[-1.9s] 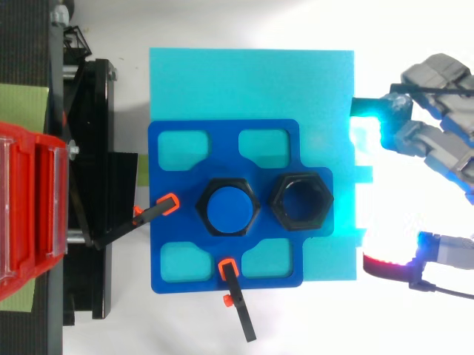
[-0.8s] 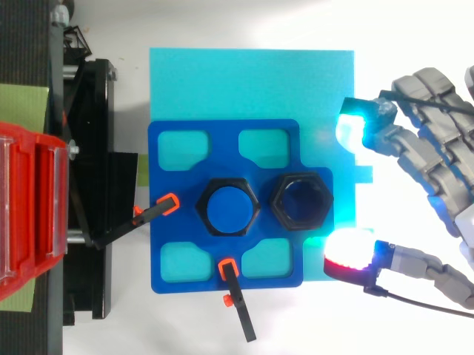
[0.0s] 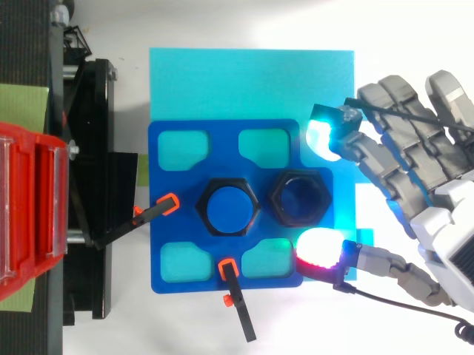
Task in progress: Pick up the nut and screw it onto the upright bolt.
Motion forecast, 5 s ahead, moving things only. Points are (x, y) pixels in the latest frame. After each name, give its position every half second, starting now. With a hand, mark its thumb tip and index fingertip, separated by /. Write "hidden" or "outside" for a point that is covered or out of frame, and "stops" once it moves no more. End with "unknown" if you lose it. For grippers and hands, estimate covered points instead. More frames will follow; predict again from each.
black hexagonal nut: (299, 198) (299, 198) (300, 199) (301, 200) (302, 202) (306, 210) (338, 197) (348, 176) (286, 166) (235, 173) (226, 193)
five-fingered robot hand: (313, 241)/(319, 146) (309, 246)/(311, 152) (307, 247)/(308, 157) (306, 245)/(309, 161) (306, 244)/(310, 167) (311, 251)/(313, 174) (343, 242)/(345, 158) (358, 231)/(354, 125) (301, 221)/(288, 111) (253, 224)/(231, 122) (245, 241)/(220, 147)

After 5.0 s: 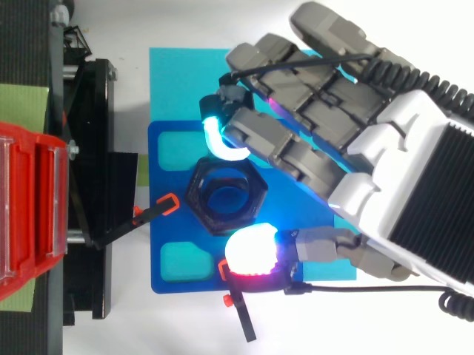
black hexagonal nut: (226, 193) (226, 215) (227, 214) stops
five-fingered robot hand: (245, 241)/(220, 147) (246, 261)/(218, 171) (246, 259)/(220, 170) (248, 256)/(223, 167) (249, 255)/(225, 167) (238, 259)/(214, 168) (235, 260)/(212, 167) (238, 259)/(202, 153) (238, 269)/(197, 145) (212, 320)/(160, 176) (218, 328)/(174, 195)

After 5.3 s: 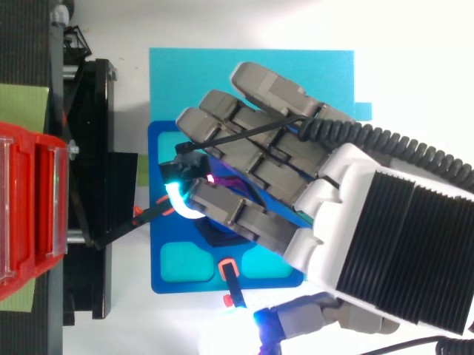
five-fingered robot hand: (222, 333)/(182, 206) (233, 307)/(201, 191) (244, 280)/(219, 176) (249, 264)/(223, 161) (244, 262)/(205, 145) (219, 291)/(169, 176) (213, 315)/(161, 209) (223, 304)/(176, 205) (231, 272)/(202, 185) (232, 254)/(212, 172) (222, 266)/(184, 172)

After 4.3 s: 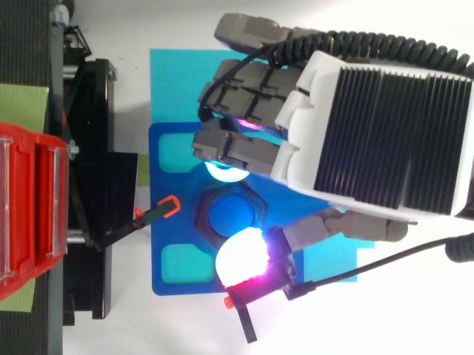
five-fingered robot hand: (236, 249)/(224, 172) (226, 261)/(195, 172) (216, 273)/(167, 172) (210, 289)/(147, 183) (223, 287)/(165, 187) (230, 283)/(182, 188) (244, 268)/(218, 183) (268, 232)/(261, 159) (270, 216)/(251, 137) (247, 252)/(191, 162) (238, 269)/(164, 174)

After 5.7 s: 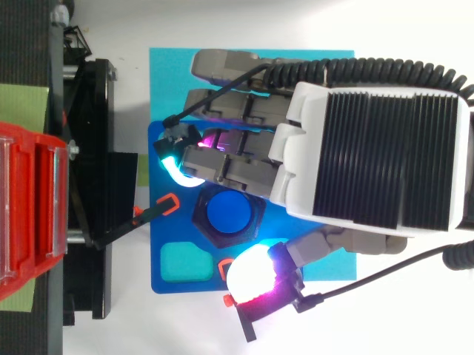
five-fingered robot hand: (245, 266)/(180, 176) (248, 263)/(206, 178) (267, 235)/(250, 165) (299, 182)/(296, 122) (274, 209)/(222, 127) (260, 235)/(191, 149) (254, 252)/(181, 169) (255, 252)/(197, 172) (259, 243)/(225, 171) (275, 204)/(265, 145) (276, 187)/(244, 115)

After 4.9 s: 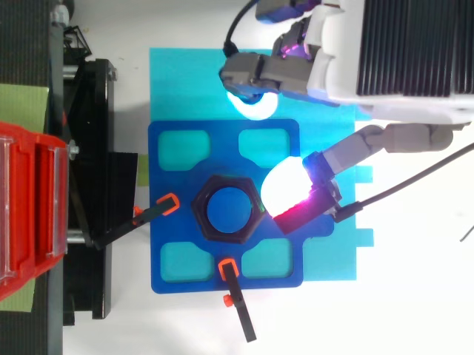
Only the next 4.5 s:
five-fingered robot hand: (280, 180)/(251, 108) (260, 218)/(214, 142) (241, 257)/(176, 175) (248, 253)/(204, 177) (260, 231)/(241, 168) (284, 189)/(273, 135) (279, 194)/(248, 130) (252, 233)/(192, 158) (246, 250)/(188, 175) (251, 246)/(212, 174)

